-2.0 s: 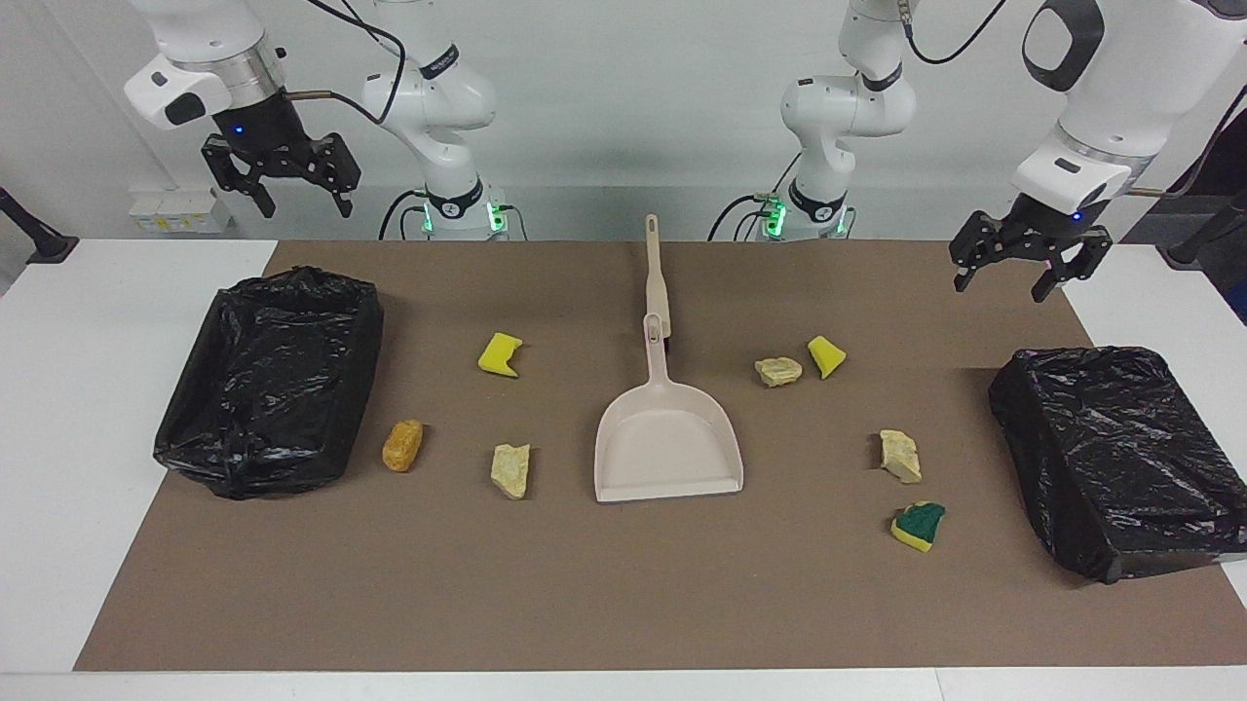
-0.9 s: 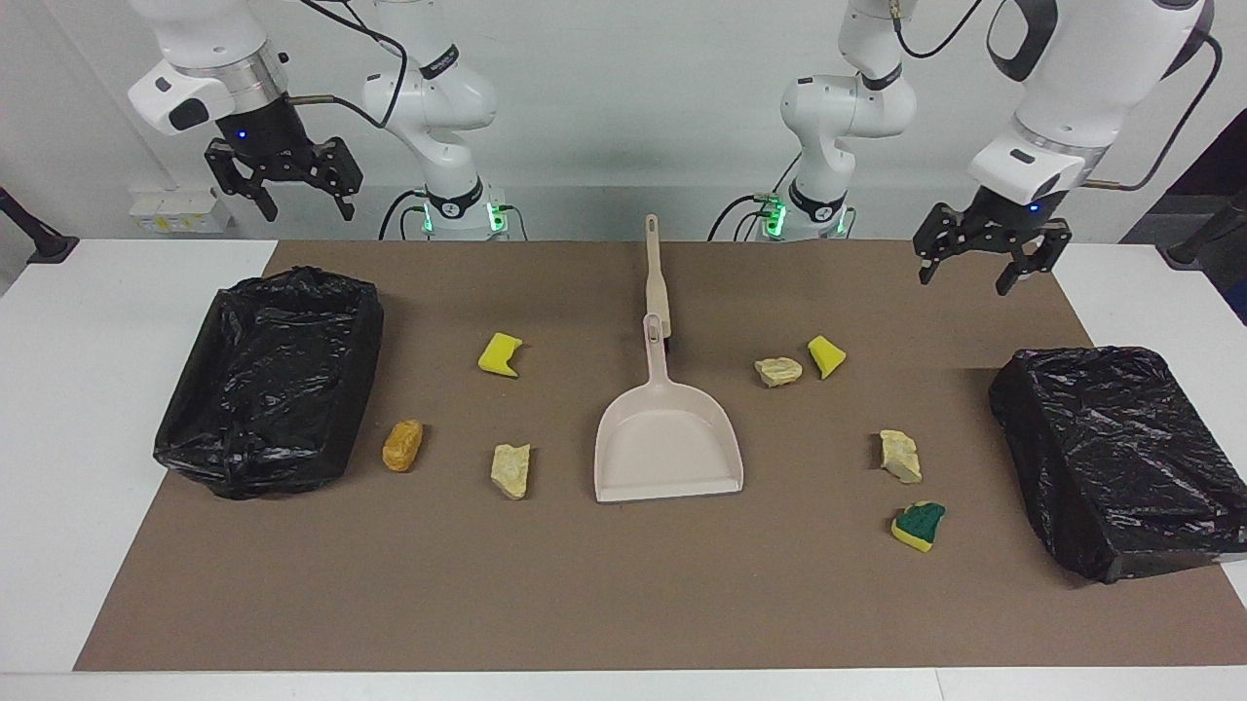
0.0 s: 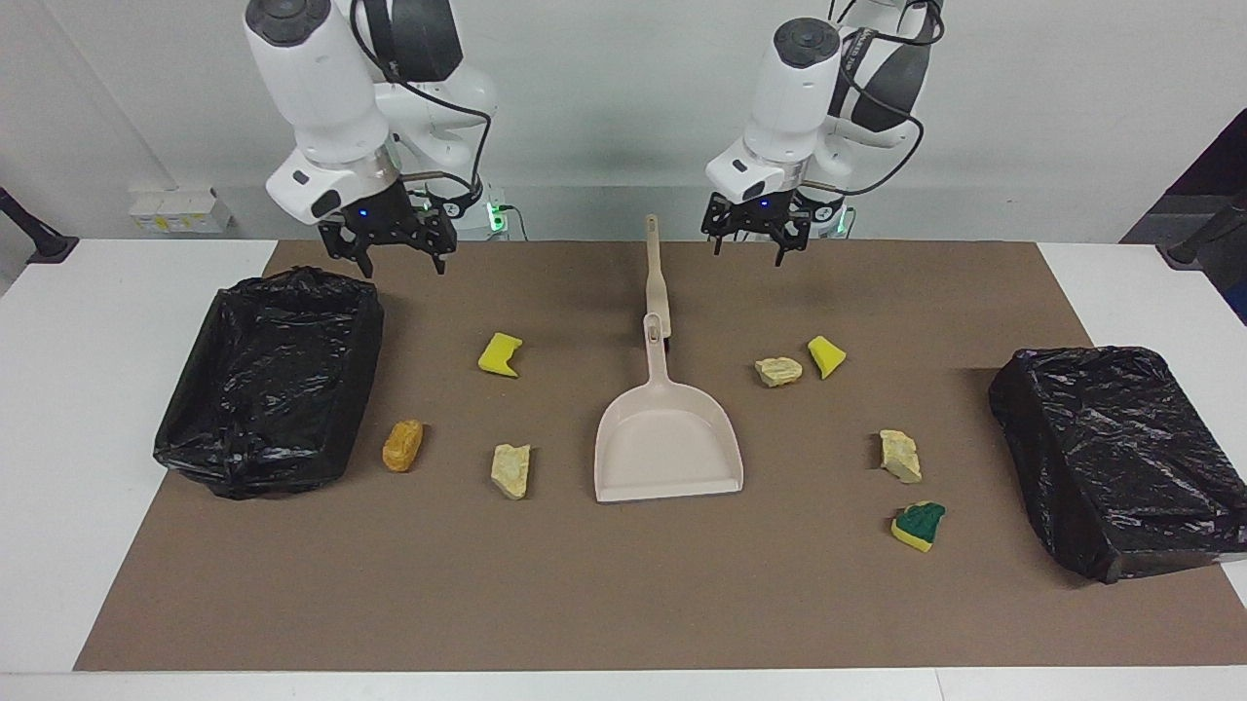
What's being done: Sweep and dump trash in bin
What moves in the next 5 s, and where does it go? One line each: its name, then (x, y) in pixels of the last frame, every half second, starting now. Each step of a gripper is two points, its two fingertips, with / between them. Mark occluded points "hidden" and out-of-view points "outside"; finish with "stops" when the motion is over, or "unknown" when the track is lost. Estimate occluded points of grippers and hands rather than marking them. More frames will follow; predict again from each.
beige dustpan: (666, 432) (666, 432) (666, 432) (666, 432) (666, 432) (666, 432) (664, 432) (670, 423) (677, 405) (635, 377) (637, 370)
beige hand brush: (657, 284) (657, 284) (657, 284) (657, 284) hidden hidden (729, 296) (789, 308) (894, 336) (892, 345) (850, 358)
robot's left gripper: (719, 253)/(775, 263) (657, 252)/(707, 259) (632, 238)/(678, 240) (627, 239)/(672, 241) (639, 246)/(665, 247) (650, 250)/(662, 251) (688, 250)/(701, 251) (774, 251)/(788, 249) (860, 277)/(874, 273) (858, 289)/(871, 285) (817, 305)/(830, 303)
robot's right gripper: (377, 276)/(443, 272) (520, 325)/(579, 324) (579, 336)/(635, 338) (609, 349)/(663, 351) (629, 349)/(683, 348) (631, 354)/(682, 353) (647, 359)/(664, 358) (623, 356)/(640, 351) (601, 368)/(611, 355) (548, 378)/(549, 361) (553, 383)/(551, 367)

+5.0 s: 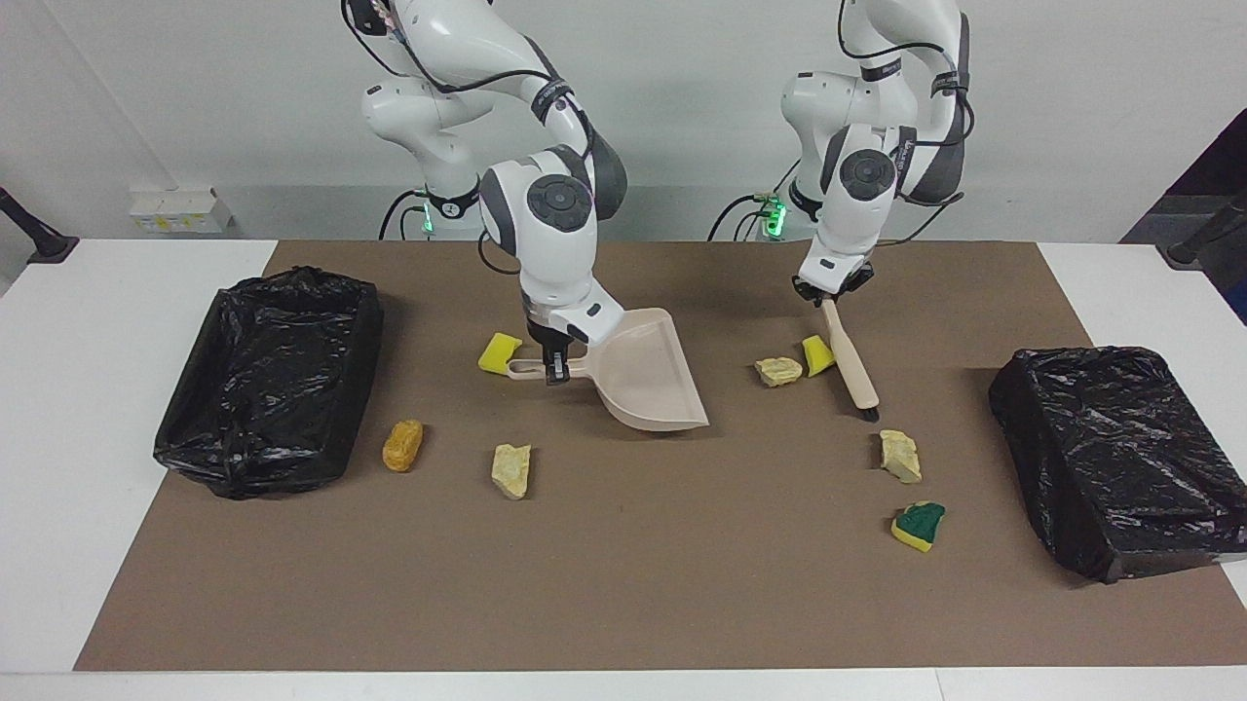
beige hand brush: (850, 358) (851, 366) (953, 430) (994, 504) (954, 508) (878, 437) (859, 404) (869, 377) (892, 364) (859, 368) (765, 365)
yellow sponge piece: (816, 354) (816, 366) (824, 377) (824, 378) (824, 378) (824, 378) (818, 368) (813, 362) (813, 362) (783, 361) (707, 358)
small pale bread piece: (777, 370) (776, 372) (776, 372) (776, 372) (776, 372) (776, 372) (776, 372) (776, 372) (776, 372) (752, 373) (690, 376)
pale bread chunk: (898, 456) (898, 456) (898, 456) (898, 456) (898, 456) (873, 405) (859, 386) (852, 381) (852, 382) (820, 379) (739, 370)
green and yellow sponge piece: (918, 524) (918, 524) (918, 524) (918, 524) (909, 519) (840, 440) (810, 409) (799, 399) (799, 399) (776, 399) (720, 401)
robot's left gripper: (818, 305)/(831, 302) (834, 305)/(848, 305) (944, 357)/(961, 360) (1013, 435)/(1031, 441) (985, 451)/(1001, 459) (913, 385)/(926, 394) (864, 334)/(877, 341) (863, 310)/(878, 310) (874, 307)/(888, 304) (836, 317)/(849, 314) (747, 316)/(760, 316)

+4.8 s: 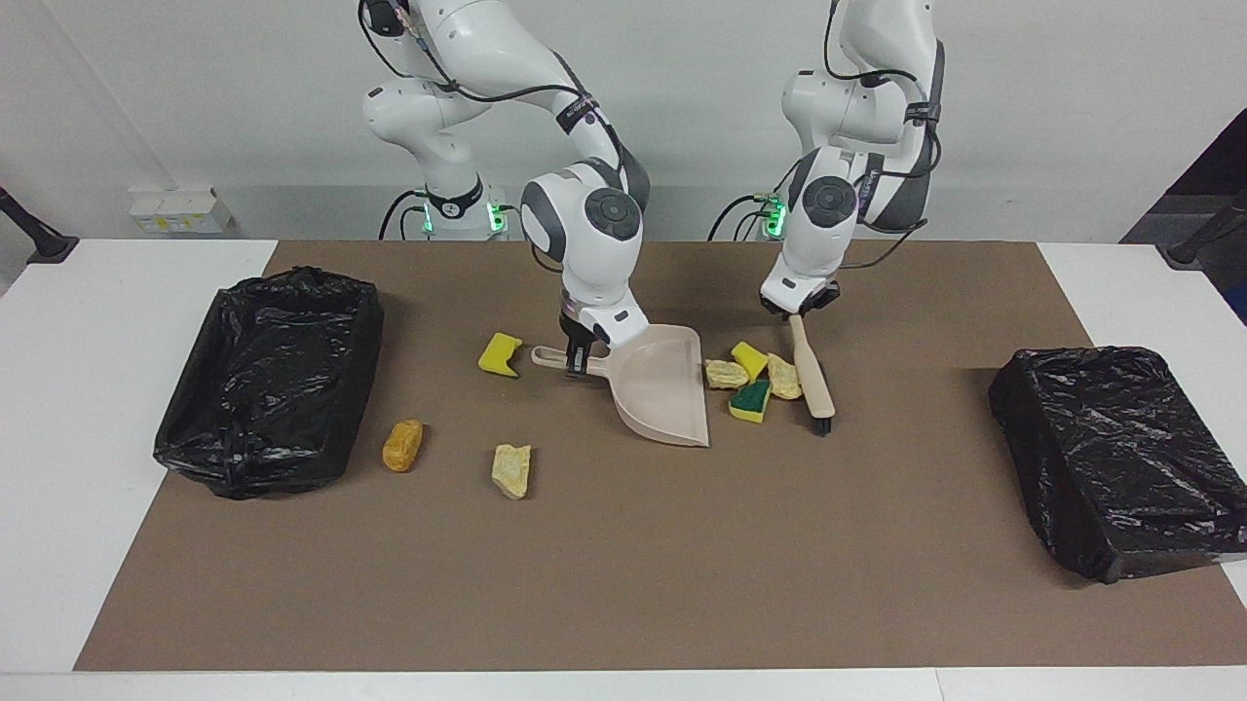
beige dustpan: (649, 382) (649, 382) (649, 382) (644, 383) (628, 384) (576, 375) (456, 349) (311, 329) (206, 323) (206, 337) (202, 319)
beige hand brush: (809, 372) (714, 357) (700, 353) (714, 345) (739, 330) (728, 310) (687, 283) (663, 267) stops
yellow sponge piece: (750, 360) (655, 356) (641, 358) (636, 361) (621, 359) (571, 350) (455, 324) (313, 304) (217, 298) (260, 321) (289, 333)
small pale bread piece: (725, 374) (649, 380) (637, 381) (631, 385) (613, 384) (560, 375) (437, 349) (293, 327) (194, 318) (313, 354) (331, 358)
pale bread chunk: (783, 376) (687, 363) (674, 364) (669, 369) (655, 369) (610, 361) (493, 334) (351, 313) (259, 311) (262, 357) (283, 381)
green and yellow sponge piece: (750, 399) (684, 403) (671, 403) (667, 411) (650, 413) (596, 408) (467, 386) (318, 364) (221, 358) (285, 400) (302, 405)
robot's left gripper: (785, 319)/(798, 318) (700, 308)/(713, 309) (679, 302)/(692, 303) (689, 293)/(702, 293) (718, 272)/(732, 271) (708, 262)/(722, 260) (666, 236)/(679, 235) (647, 224)/(659, 223) stops
robot's right gripper: (572, 376)/(574, 361) (572, 376)/(574, 361) (572, 376)/(574, 361) (568, 378)/(570, 363) (548, 380)/(551, 365) (491, 363)/(497, 347) (361, 331)/(371, 314) (200, 306)/(212, 290) (78, 288)/(91, 271) (87, 299)/(99, 282) (95, 292)/(108, 275)

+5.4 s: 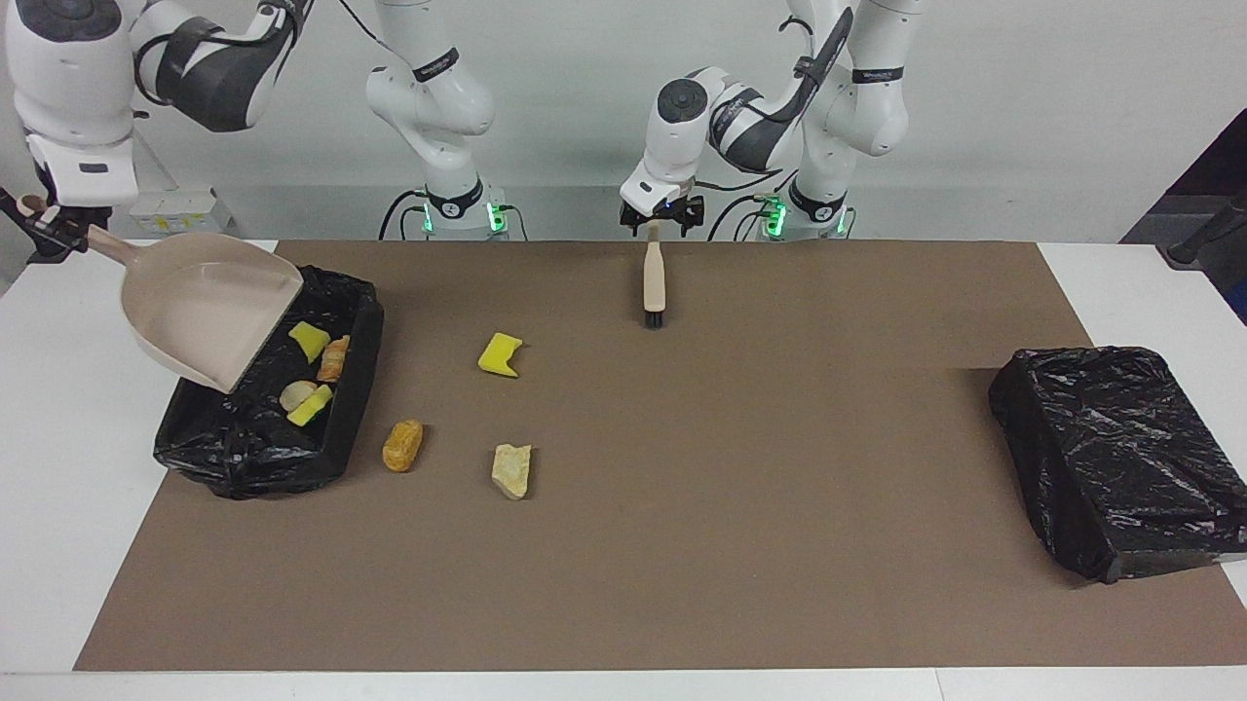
beige dustpan: (199, 304) (286, 355) (419, 401) (563, 421) (650, 430) (683, 439) (686, 445) (674, 456) stops
robot's left gripper: (634, 234)/(677, 235) (698, 275)/(750, 276) (836, 308)/(897, 314) (940, 289)/(1011, 294) (960, 281)/(1032, 288) stops
robot's right gripper: (78, 249)/(95, 234) (209, 273)/(233, 264) (388, 312)/(411, 308) (543, 336)/(563, 334) (636, 346)/(654, 345) (666, 358)/(683, 357) (664, 372)/(682, 371) (656, 379)/(674, 378) (643, 376)/(681, 375) (628, 330)/(685, 326) (597, 254)/(653, 251)

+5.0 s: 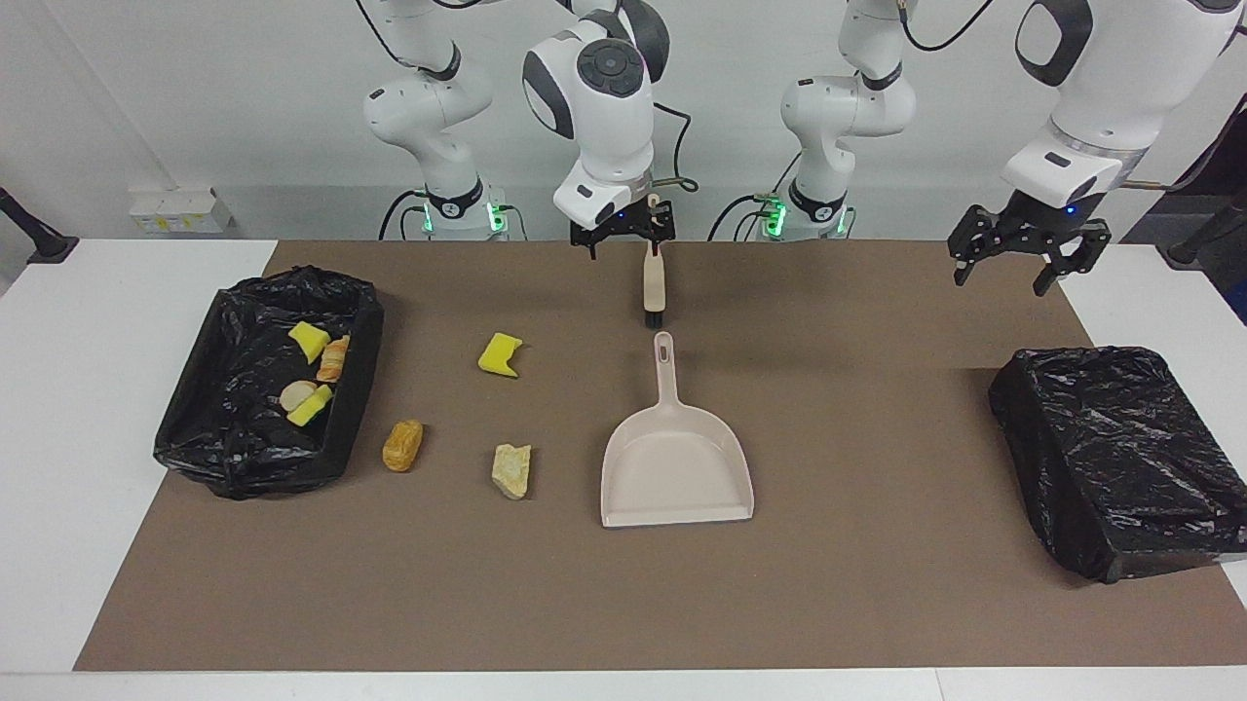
beige hand brush: (655, 269) (655, 269) (655, 269) (655, 269) (655, 269) (654, 268) (641, 262) (593, 254) (537, 298) (464, 358) (391, 403)
robot's left gripper: (965, 280)/(1038, 289) (917, 286)/(989, 299) (769, 338)/(833, 351) (680, 354)/(735, 368) (651, 356)/(703, 368) (645, 372)/(687, 379) (666, 379)/(678, 381) (719, 390)/(724, 392) (705, 378)/(738, 394) (696, 376)/(743, 400) (707, 394)/(721, 401)
robot's right gripper: (597, 255)/(652, 251) (627, 230)/(675, 226) (633, 231)/(677, 231) (634, 225)/(674, 225) (648, 222)/(668, 222) (652, 223)/(664, 223) (639, 217)/(651, 218) (590, 199)/(603, 199) (523, 244)/(538, 245) (453, 295)/(469, 294) (361, 337)/(378, 336)

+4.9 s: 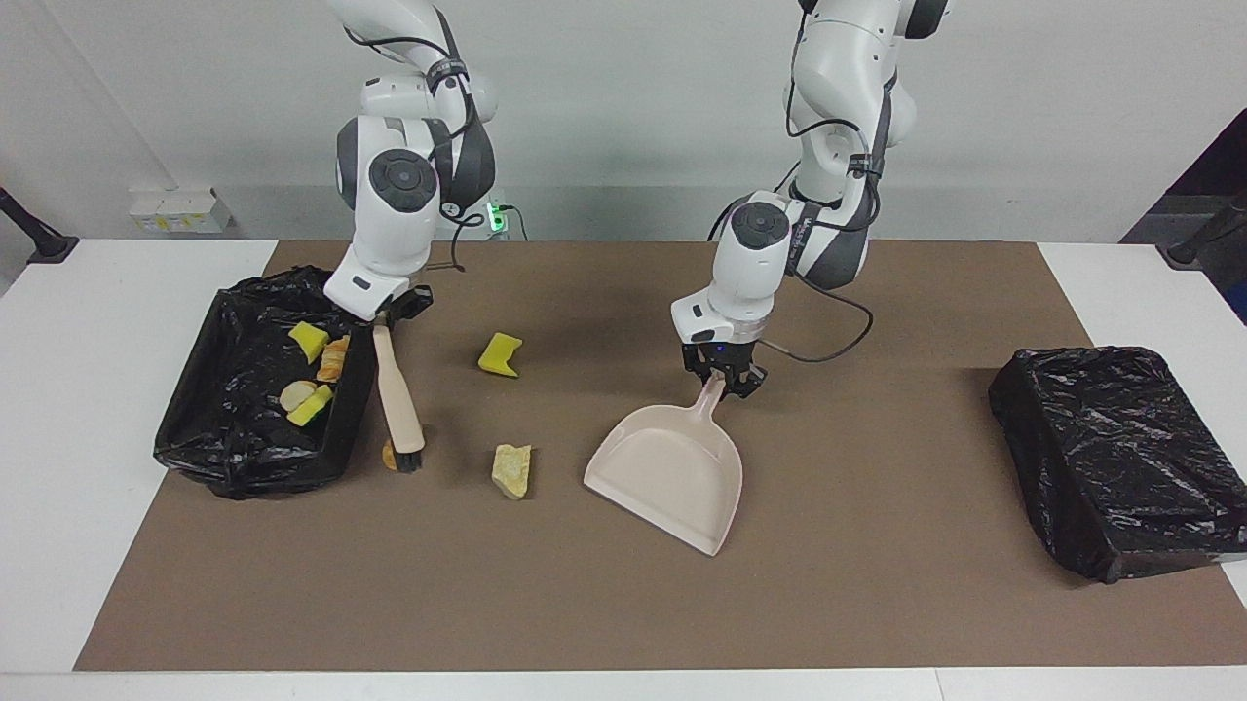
beige dustpan: (672, 465) (670, 471) (669, 470) (676, 448) (686, 424) (688, 419) (678, 413) stops
beige hand brush: (396, 397) (369, 433) (441, 425) (447, 423) (420, 425) (443, 432) (494, 430) (553, 416) (617, 398) (584, 384) (520, 370)
golden brown bread roll: (401, 444) (401, 444) (461, 434) (505, 428) (514, 426) (514, 426) (524, 425) (573, 405) (606, 381) (615, 374) (616, 374)
pale bread wedge: (511, 469) (511, 469) (511, 469) (520, 469) (522, 469) (522, 469) (538, 465) (595, 451) (656, 428) (675, 421) (676, 419)
robot's left gripper: (706, 392)/(723, 401) (696, 388)/(729, 405) (705, 393)/(721, 402) (726, 389)/(739, 401) (768, 388)/(775, 402) (770, 388)/(774, 403) (760, 385)/(763, 399) stops
robot's right gripper: (371, 330)/(387, 328) (344, 363)/(360, 361) (405, 362)/(421, 360) (441, 351)/(457, 348) (384, 357)/(400, 353) (409, 366)/(424, 362) (461, 367)/(475, 363) (518, 358)/(532, 353) (585, 344)/(597, 338) (580, 328)/(594, 322) (476, 293)/(491, 291)

